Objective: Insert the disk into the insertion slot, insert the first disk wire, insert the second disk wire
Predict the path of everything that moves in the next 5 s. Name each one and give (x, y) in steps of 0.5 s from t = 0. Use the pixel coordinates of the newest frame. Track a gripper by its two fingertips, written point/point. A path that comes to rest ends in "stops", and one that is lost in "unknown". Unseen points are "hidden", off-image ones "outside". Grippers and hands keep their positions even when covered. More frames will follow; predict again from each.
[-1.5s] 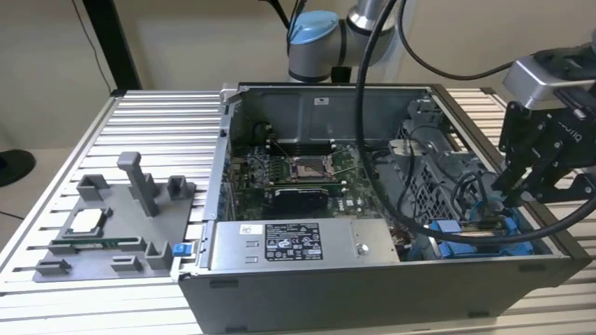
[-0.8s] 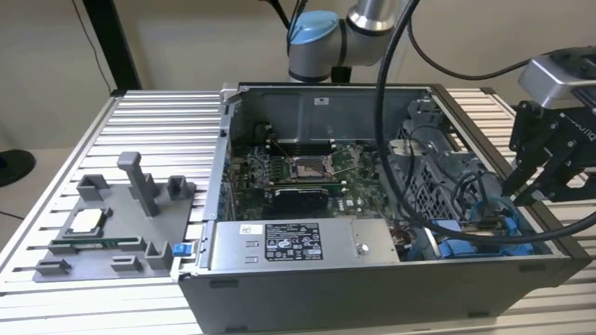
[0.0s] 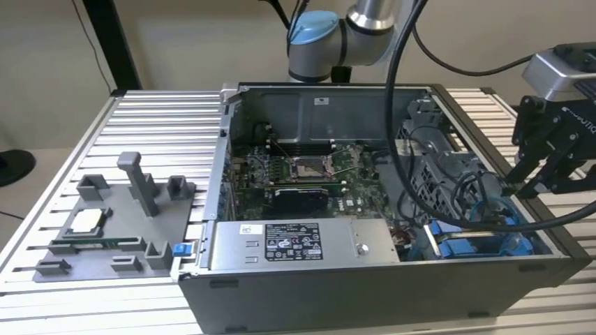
gripper: (508, 154)/(551, 208) (505, 153)/(547, 206) (505, 154)/(546, 207) (504, 156)/(544, 208) (503, 156)/(543, 209) (503, 156)/(542, 209) (502, 155)/(541, 208) (510, 177)/(518, 188) (512, 182)/(512, 182) (513, 177)/(513, 177) (509, 172)/(509, 172)

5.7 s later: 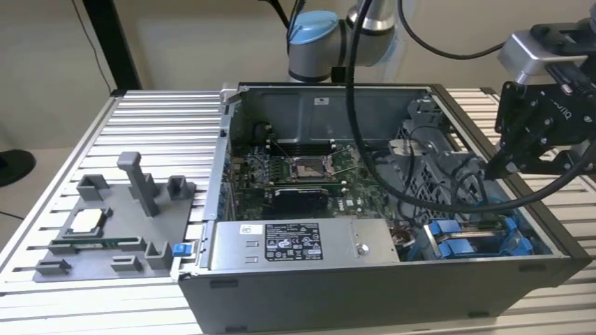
black disk wire: (463, 168) (457, 171) (454, 175) (453, 180) (453, 182) (453, 184) (451, 185) stops
gripper: (498, 170)/(498, 170) (487, 173)/(487, 173) (485, 179)/(485, 179) (485, 185)/(485, 185) (485, 190)/(485, 190) (484, 193)/(484, 193) (480, 197)/(480, 197) (479, 201)/(479, 201) (478, 206)/(478, 206) stops

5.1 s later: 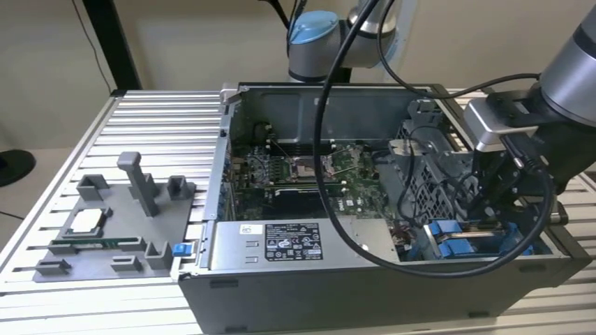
gripper: (480, 210)/(480, 210) (481, 210)/(481, 210) (484, 211)/(484, 211) (484, 213)/(484, 213) (484, 214)/(484, 214) (484, 214)/(484, 214) (484, 215)/(484, 215) (483, 217)/(483, 217) (473, 186)/(511, 245) stops

